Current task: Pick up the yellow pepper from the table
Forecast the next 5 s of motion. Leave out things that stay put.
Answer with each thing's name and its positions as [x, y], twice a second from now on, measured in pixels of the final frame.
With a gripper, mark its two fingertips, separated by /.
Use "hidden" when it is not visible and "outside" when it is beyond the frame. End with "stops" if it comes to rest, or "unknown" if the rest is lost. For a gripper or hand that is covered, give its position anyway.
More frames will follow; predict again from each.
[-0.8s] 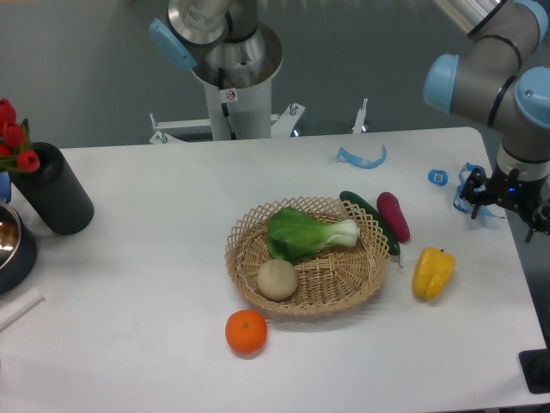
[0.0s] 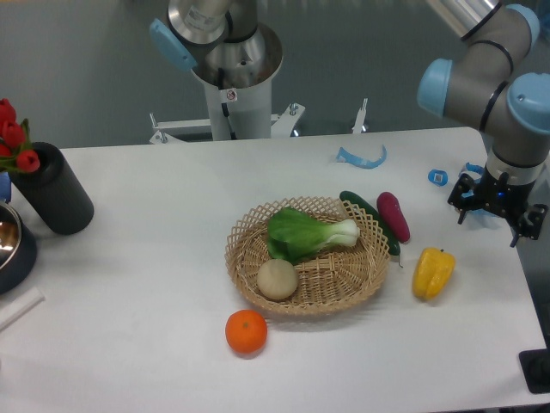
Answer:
yellow bell pepper: [433, 274] [433, 274] [433, 274] [433, 274] [433, 274] [433, 274] [433, 274] [433, 274] [437, 272] [450, 265] [473, 253]
gripper: [508, 243]/[460, 222] [499, 249]/[450, 232] [484, 269]/[436, 250] [470, 282]/[422, 265] [454, 295]/[407, 279] [448, 297]/[403, 280] [445, 297]/[406, 282] [448, 294]/[409, 280] [441, 293]/[416, 284] [456, 284]/[433, 277] [484, 267]/[461, 260]

